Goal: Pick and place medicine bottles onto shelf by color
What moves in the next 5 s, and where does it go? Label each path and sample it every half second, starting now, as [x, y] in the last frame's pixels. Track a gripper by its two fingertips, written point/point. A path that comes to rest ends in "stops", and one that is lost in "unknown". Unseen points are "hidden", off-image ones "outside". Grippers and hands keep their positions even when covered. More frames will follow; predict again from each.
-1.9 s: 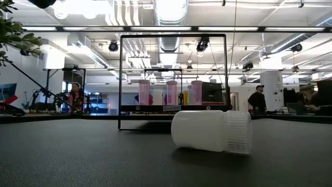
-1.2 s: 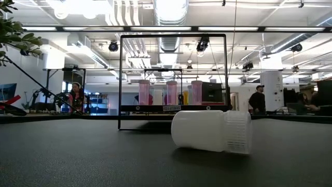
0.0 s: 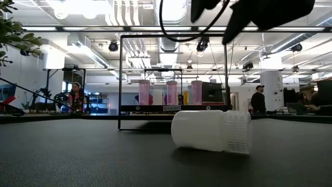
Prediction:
white translucent medicine bottle: [212, 131] [212, 131] [212, 131] [212, 131] [217, 131] [232, 131] [236, 130] [253, 131] [257, 130] [249, 128] [243, 129]
robot's right gripper: [186, 5]/[213, 28] outside/[217, 37] [196, 34]/[205, 55] [163, 44]/[183, 68] [158, 90]/[179, 105] [186, 122]/[199, 123] [291, 78]/[268, 91] [219, 65]/[253, 89] [239, 118]/[306, 139] [250, 68]/[287, 86] [242, 64]/[219, 67]

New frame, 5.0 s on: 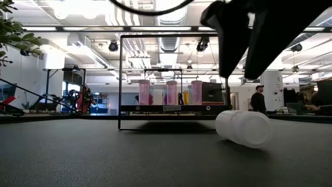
white translucent medicine bottle: [243, 129] [241, 129] [242, 129] [245, 128] [265, 130] [265, 130] [265, 130] [267, 130] [264, 96] [260, 46] hidden
robot's right gripper: [242, 64]/[219, 67] [212, 74]/[230, 83] [206, 100]/[242, 108] [217, 118]/[251, 123] [225, 98]/[243, 103] [217, 65]/[237, 82] [237, 93]/[256, 105] [260, 134]/[277, 136] [271, 139]/[280, 139] outside/[232, 13] outside

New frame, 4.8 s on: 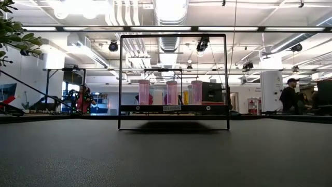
white translucent medicine bottle: hidden hidden hidden hidden hidden hidden hidden [200, 22] [207, 49] [208, 66] [202, 82]
robot's right gripper: outside outside outside outside outside outside outside [195, 23]/[198, 26] [203, 51]/[204, 53] [204, 72]/[204, 75] [199, 88]/[198, 91]

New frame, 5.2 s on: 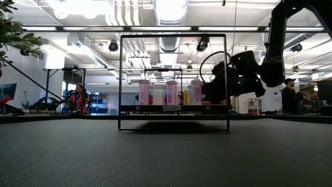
robot's left gripper: outside outside outside [107, 15]/outside [95, 41]/[94, 25] [93, 39]/[93, 24] [94, 41]/[93, 26] [95, 42]/[94, 27] stops
robot's right gripper: [195, 91]/[194, 93] [193, 99]/[192, 102] [192, 99]/[191, 101] [191, 92]/[190, 95] [191, 91]/[190, 95] [191, 91]/[190, 95] [192, 88]/[191, 92] [192, 86]/[191, 90] [193, 91]/[191, 93] [194, 99]/[192, 101] [193, 100]/[192, 102]

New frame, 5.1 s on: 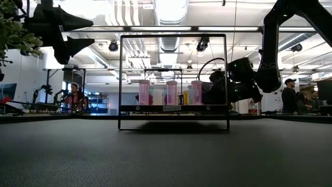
white translucent medicine bottle: [196, 94] [194, 95] [187, 100] stops
robot's right gripper: [193, 100]/[192, 102] [191, 100]/[190, 102] [191, 101]/[190, 102] [190, 98]/[189, 100] [196, 91]/[196, 92] [198, 95]/[195, 94] [189, 95]/[184, 95] [186, 100]/[180, 99] [186, 102]/[181, 102] [188, 104]/[183, 104] [190, 105]/[186, 105]

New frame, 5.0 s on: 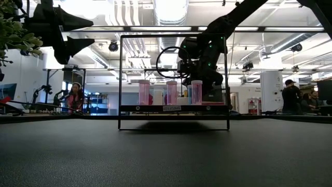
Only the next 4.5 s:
white translucent medicine bottle: [185, 101] [185, 101] [185, 101] [185, 101] [186, 101] [187, 95] [189, 89] [191, 83] [197, 82] [198, 90]
robot's right gripper: [190, 105]/[186, 105] [189, 105]/[185, 105] [186, 102]/[181, 102] [184, 102]/[180, 101] [186, 103]/[182, 103] [187, 104]/[183, 104] [187, 98]/[185, 98] [188, 81]/[187, 82] [195, 77]/[196, 77] [195, 87]/[196, 88]

